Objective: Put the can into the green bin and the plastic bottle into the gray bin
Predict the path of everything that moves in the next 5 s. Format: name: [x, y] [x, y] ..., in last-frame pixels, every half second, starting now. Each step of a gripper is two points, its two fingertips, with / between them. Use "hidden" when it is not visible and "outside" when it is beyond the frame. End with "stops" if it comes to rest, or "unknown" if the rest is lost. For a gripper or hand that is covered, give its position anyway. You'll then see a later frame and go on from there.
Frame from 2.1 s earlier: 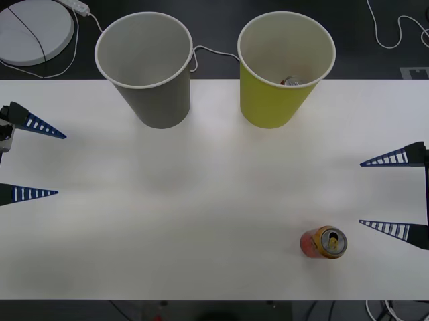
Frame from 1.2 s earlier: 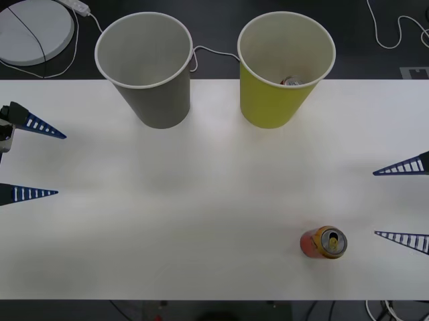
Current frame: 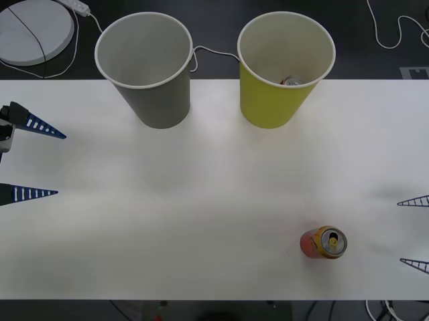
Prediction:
red and yellow Coca-Cola can: [323, 243] [323, 243] [323, 243] [323, 243] [323, 243] [323, 243] [324, 242] [327, 239] [330, 235] [339, 229] [351, 218]
robot's right gripper: [403, 259]/[400, 207] [390, 265]/[390, 215] [366, 272]/[368, 223] [339, 273]/[342, 225] [327, 272]/[331, 224] [313, 267]/[318, 221] [308, 265]/[313, 224] [310, 250]/[311, 239] [311, 245]/[312, 233] [322, 238]/[322, 226] [336, 226]/[336, 214]

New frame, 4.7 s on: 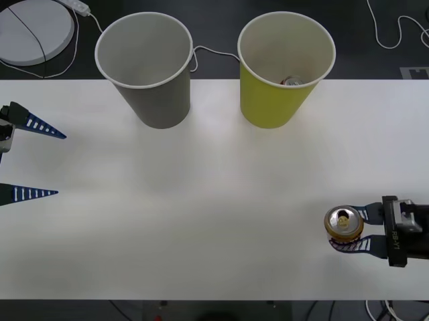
red and yellow Coca-Cola can: [344, 226] [355, 214] [376, 196] [387, 157] [396, 114] [391, 72] [361, 37] [323, 27] [297, 39] [279, 59] [266, 74]
robot's right gripper: [328, 235]/[327, 223] [339, 221]/[339, 209] [356, 204]/[358, 193] [372, 171]/[376, 161] [384, 129]/[388, 119] [371, 82]/[376, 74] [339, 49]/[345, 42] [304, 38]/[311, 32] [276, 38]/[283, 32] [273, 41]/[287, 27] [289, 35]/[314, 5]

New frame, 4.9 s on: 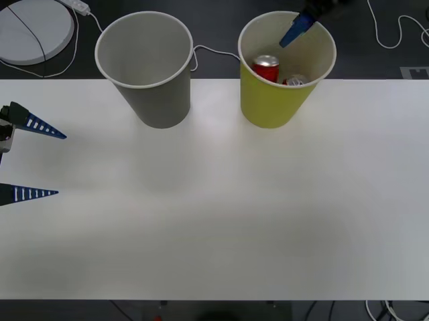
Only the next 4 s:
red and yellow Coca-Cola can: [265, 74] [267, 77] [269, 80] [271, 84] stops
robot's right gripper: [283, 42]/[308, 12] [311, 33]/[331, 1] [352, 70]/[358, 24] [375, 118]/[368, 62] [388, 159]/[377, 100] [389, 186]/[383, 129] [387, 204]/[384, 148] [389, 202]/[386, 146] [379, 209]/[374, 152]

